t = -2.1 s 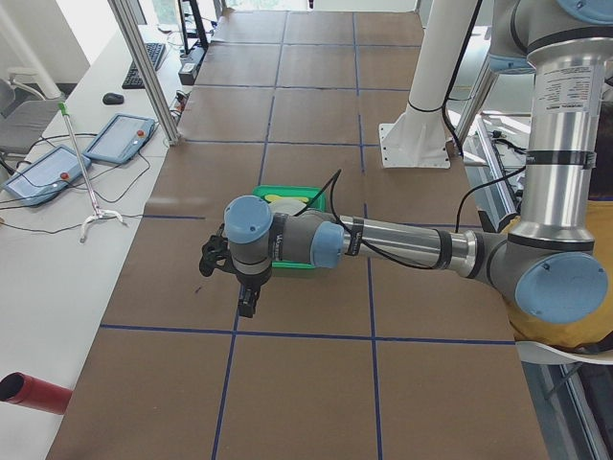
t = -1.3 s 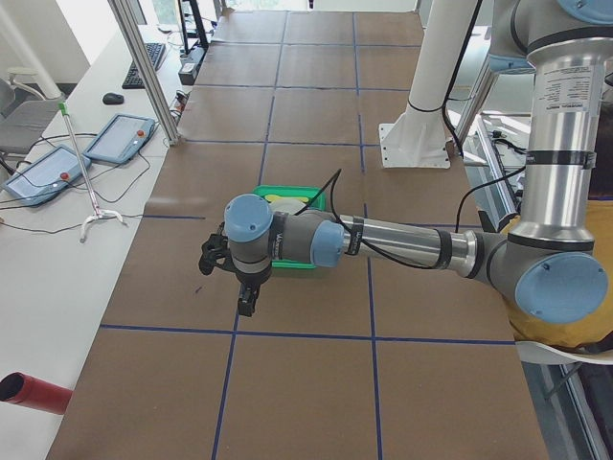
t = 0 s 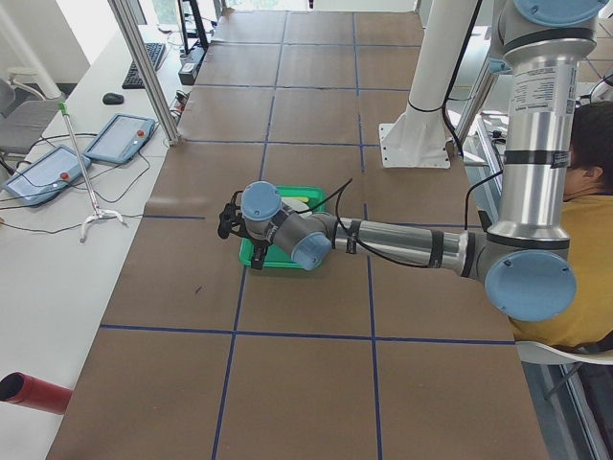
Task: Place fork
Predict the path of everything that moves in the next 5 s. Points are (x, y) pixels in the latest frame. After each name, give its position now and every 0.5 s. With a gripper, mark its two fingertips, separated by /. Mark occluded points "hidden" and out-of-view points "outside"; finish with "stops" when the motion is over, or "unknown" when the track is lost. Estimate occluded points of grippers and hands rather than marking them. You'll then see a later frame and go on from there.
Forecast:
robot's left gripper: (260, 262)/(268, 234) (263, 239)/(267, 214) (267, 229)/(271, 207) (276, 223)/(279, 204) (278, 230)/(281, 212) (278, 232)/(281, 216) (279, 232)/(281, 219) (279, 233)/(281, 220) stops

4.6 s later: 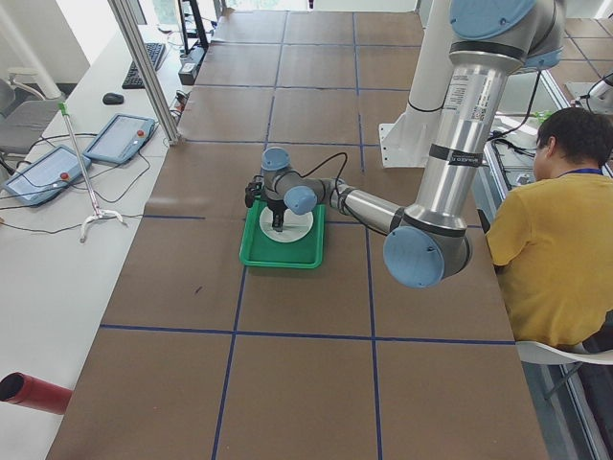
pale green plastic fork: (284, 228) (285, 227) (285, 225) (284, 226) (281, 229) (279, 234) (279, 242) (279, 249) (279, 253) stops
robot's left gripper: (279, 232)/(281, 223) (280, 231)/(281, 224) (280, 230)/(281, 226) (281, 227)/(281, 224) (275, 220)/(275, 217) (275, 238)/(275, 234) (276, 250)/(276, 247) (275, 254)/(275, 251) (275, 255)/(275, 250) (273, 249)/(274, 243) (260, 247)/(261, 239)

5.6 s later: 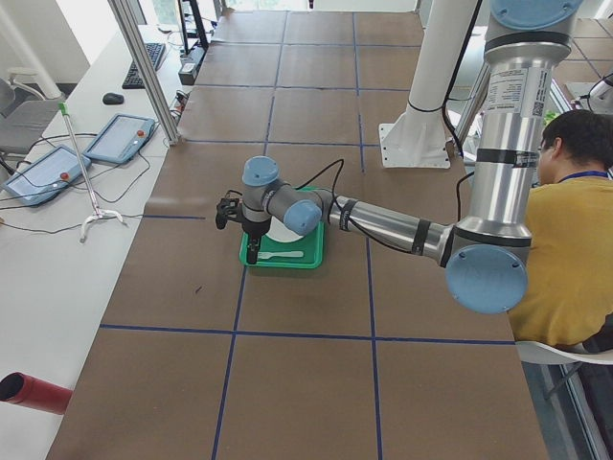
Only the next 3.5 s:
robot's left gripper: (250, 266)/(255, 243) (236, 290)/(246, 263) (237, 315)/(249, 284) (240, 316)/(253, 284) (240, 331)/(253, 297) (238, 327)/(253, 294) stops

